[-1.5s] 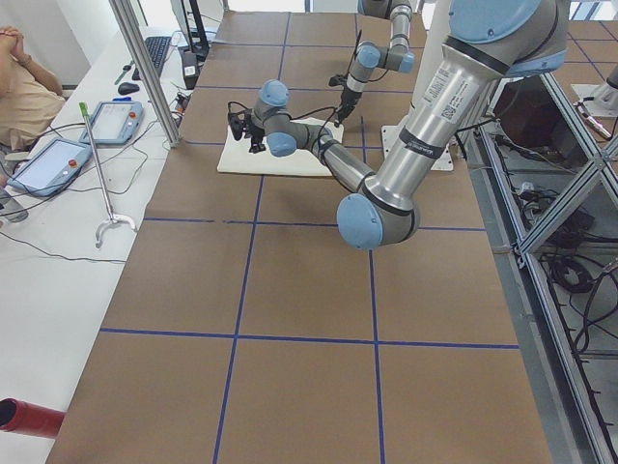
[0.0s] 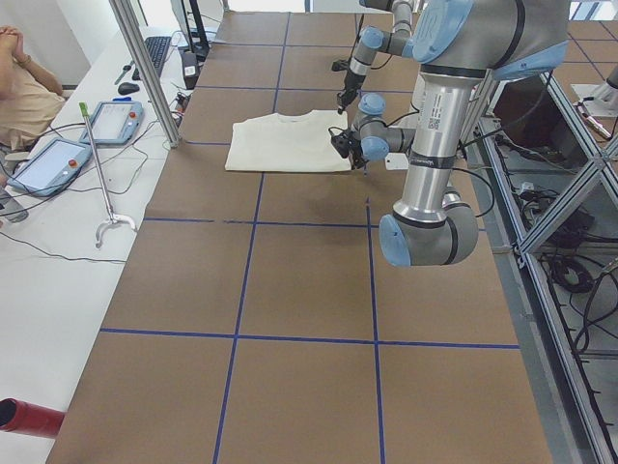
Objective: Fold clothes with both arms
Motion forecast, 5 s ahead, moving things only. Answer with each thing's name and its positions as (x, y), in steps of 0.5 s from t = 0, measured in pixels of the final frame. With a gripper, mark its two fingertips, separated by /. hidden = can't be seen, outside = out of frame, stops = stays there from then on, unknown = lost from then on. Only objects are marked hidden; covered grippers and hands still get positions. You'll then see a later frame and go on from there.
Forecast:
cream shirt: (289, 142) (289, 142) (289, 142) (290, 142) (296, 143) (302, 144) (301, 145) (294, 147) (287, 149) stops
robot's left gripper: (353, 170)/(345, 159) (354, 173)/(347, 163) (350, 170)/(348, 167) (352, 154)/(352, 153) (375, 135)/(375, 135) (340, 137)/(340, 136) (308, 150)/(308, 149) (291, 161)/(290, 160) (278, 160)/(277, 160) (279, 159)/(277, 153) (290, 164)/(290, 164)
robot's right gripper: (339, 114)/(339, 114) (339, 114)/(339, 114) (339, 114)/(339, 114) (341, 113)/(342, 113) (354, 97)/(354, 97) (322, 99)/(322, 99) (291, 108)/(292, 108) (283, 119)/(284, 119) (278, 120)/(278, 119) (274, 123)/(274, 123) (272, 122)/(273, 122)

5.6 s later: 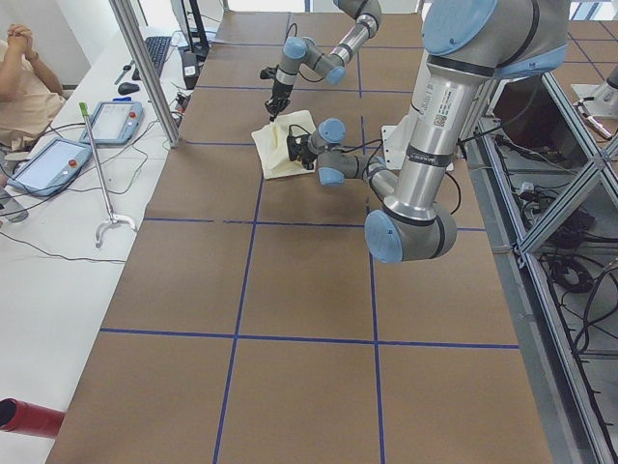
robot's left gripper: (297, 162)/(297, 162) (316, 156)/(316, 156) (329, 160)/(329, 160) (338, 160)/(338, 159) (330, 146)/(330, 145) (324, 148)/(324, 148) (321, 155)/(321, 155) (320, 159)/(320, 159) (312, 169)/(312, 168) (292, 201)/(292, 201) (244, 257)/(244, 257)
robot's right gripper: (272, 122)/(272, 121) (272, 121)/(272, 121) (271, 121)/(272, 121) (271, 121)/(271, 121) (271, 121)/(271, 121) (270, 120)/(271, 120) (270, 120)/(271, 120) (270, 120)/(271, 120) (263, 113)/(272, 109) (264, 68)/(273, 63) (273, 16)/(276, 9)

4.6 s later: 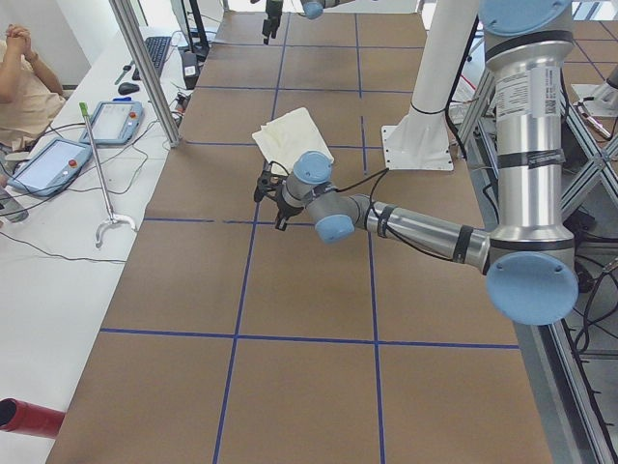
robot's left gripper: (282, 215)/(282, 215) (229, 270)/(229, 270) (228, 310)/(237, 292) (264, 323)/(277, 287) (277, 321)/(289, 286) (283, 324)/(295, 290) (289, 328)/(300, 295) (291, 332)/(302, 299) (289, 335)/(300, 302) (273, 336)/(285, 303) (264, 335)/(276, 302)
robot's right gripper: (265, 52)/(273, 46) (278, 7)/outside outside (300, 8)/(300, 0) (305, 16)/(306, 9) stops

